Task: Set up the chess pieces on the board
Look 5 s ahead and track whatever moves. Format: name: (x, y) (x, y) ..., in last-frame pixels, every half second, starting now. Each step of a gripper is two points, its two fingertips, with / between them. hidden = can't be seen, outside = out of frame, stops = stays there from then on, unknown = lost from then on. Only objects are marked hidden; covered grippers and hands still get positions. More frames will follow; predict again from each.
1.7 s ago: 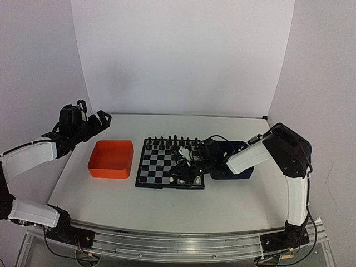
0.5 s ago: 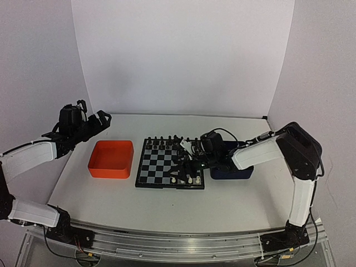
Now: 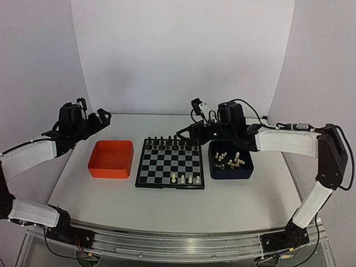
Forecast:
white chess queen: (237, 157) (237, 157) (237, 157) (237, 157) (237, 157) (237, 157) (236, 156) (236, 148) (225, 144) (195, 148) (168, 166)
robot's left gripper: (94, 125)/(110, 115) (100, 113)/(117, 104) (107, 110)/(124, 103) (109, 110)/(126, 104) (109, 110)/(126, 104) (109, 109)/(126, 103) (109, 109)/(126, 103) (109, 109)/(126, 102) (110, 107)/(126, 100) (106, 111)/(122, 104) (103, 114)/(120, 106)
robot's right gripper: (179, 134)/(192, 128) (218, 133)/(234, 135) (228, 139)/(242, 141) (231, 152)/(242, 153) (233, 153)/(241, 154) (235, 155)/(240, 156) (236, 155)/(238, 155) (237, 149)/(239, 149) (229, 142)/(231, 141) (195, 144)/(197, 143) (165, 165)/(167, 164)

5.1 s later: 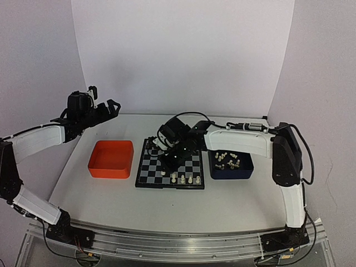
white chess queen: (164, 170) (165, 174) (165, 175) stops
robot's right gripper: (163, 169)/(165, 167) (164, 173)/(166, 171) (164, 174)/(166, 172) (164, 174)/(166, 173) (164, 175)/(166, 173) (165, 176)/(166, 175) (165, 177)/(166, 175) (163, 179)/(169, 173) (159, 174)/(166, 165) (175, 148)/(191, 140) (214, 139)/(232, 138)

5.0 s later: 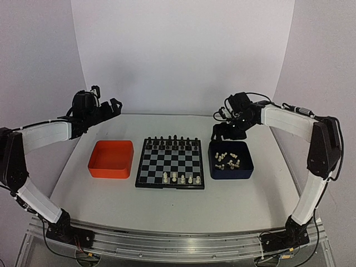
robot's left gripper: (104, 112)/(121, 105) (106, 103)/(122, 94) (105, 105)/(121, 95) (106, 101)/(123, 91) (108, 104)/(124, 94) (109, 103)/(126, 94) (110, 104)/(126, 95) (110, 104)/(126, 95) (111, 105)/(127, 96) stops
robot's right gripper: (213, 139)/(230, 138) (224, 142)/(241, 142) (226, 147)/(242, 147) (226, 149)/(241, 151) (223, 149)/(237, 152) (223, 153)/(236, 155) (224, 155)/(236, 157) (228, 158)/(236, 156) (228, 160)/(235, 158) (229, 162)/(234, 159) (229, 163)/(234, 161)

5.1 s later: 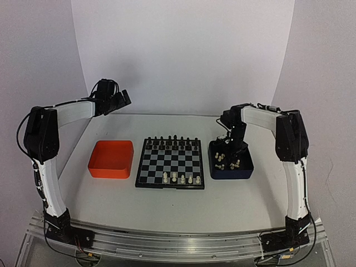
white chess bishop: (230, 164) (233, 165) (233, 165) (233, 164) (232, 162) (231, 162) (230, 161) (229, 161) (228, 161) (228, 159) (228, 157)
white chess pawn: (233, 166) (233, 167) (233, 167) (232, 167) (232, 165) (230, 164) (228, 163) (227, 163) (226, 162) stops
robot's right gripper: (229, 164)/(234, 161) (231, 166)/(235, 163) (231, 166)/(235, 164) (230, 165)/(234, 163) (230, 163)/(233, 161) (229, 163)/(233, 161) (226, 162)/(230, 160) (223, 162)/(229, 160) (224, 160)/(230, 159) (223, 158)/(227, 157) (224, 156)/(227, 156)

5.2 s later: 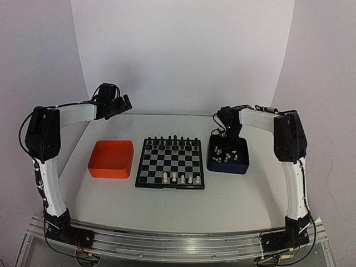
white chess bishop: (228, 155) (227, 142) (221, 130) (206, 116) (201, 113) (201, 114) (201, 115) (202, 114) (202, 114) (204, 120) (205, 131)
white chess pawn: (226, 159) (228, 145) (221, 133) (205, 118) (200, 115) (201, 114) (202, 114) (203, 113) (204, 112) (207, 119) (210, 131)
robot's left gripper: (113, 111)/(129, 104) (112, 112)/(128, 104) (116, 105)/(132, 98) (155, 106)/(169, 105) (185, 120)/(195, 123) (194, 119)/(199, 120) (198, 119)/(202, 120) (200, 118)/(200, 118) (198, 121)/(199, 121) (202, 122)/(203, 123) (200, 139)/(200, 139)
robot's right gripper: (224, 153)/(227, 153) (224, 141)/(227, 141) (219, 127)/(222, 128) (206, 111)/(208, 113) (203, 107)/(203, 110) (202, 109)/(202, 111) (203, 109)/(203, 111) (203, 109)/(203, 111) (206, 106)/(209, 118) (211, 109)/(217, 117) (221, 144)/(226, 136)

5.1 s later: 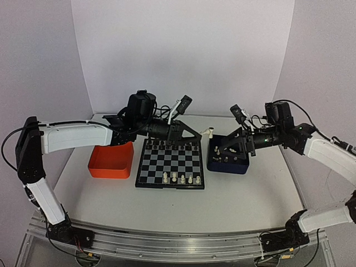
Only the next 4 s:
white chess bishop: (205, 132) (205, 136) (201, 136) (196, 136) (172, 138) (159, 156) (155, 166) (156, 169) (155, 175)
white chess pawn: (211, 132) (211, 136) (213, 137) (216, 139) (229, 146) hidden (230, 160) stops
robot's left gripper: (199, 137)/(200, 138) (200, 140)/(200, 141) (200, 140)/(200, 140) (192, 140)/(192, 141) (167, 144)/(168, 144) (154, 160)/(155, 160) (154, 168)/(155, 168) (153, 170)/(155, 170) (152, 176)/(154, 176)
robot's right gripper: (220, 149)/(222, 142) (215, 142)/(213, 137) (211, 137)/(211, 136) (216, 140)/(217, 140) (233, 152)/(234, 151) (230, 155)/(232, 155) (228, 156)/(235, 155) (227, 139)/(244, 138) (229, 143)/(247, 141)

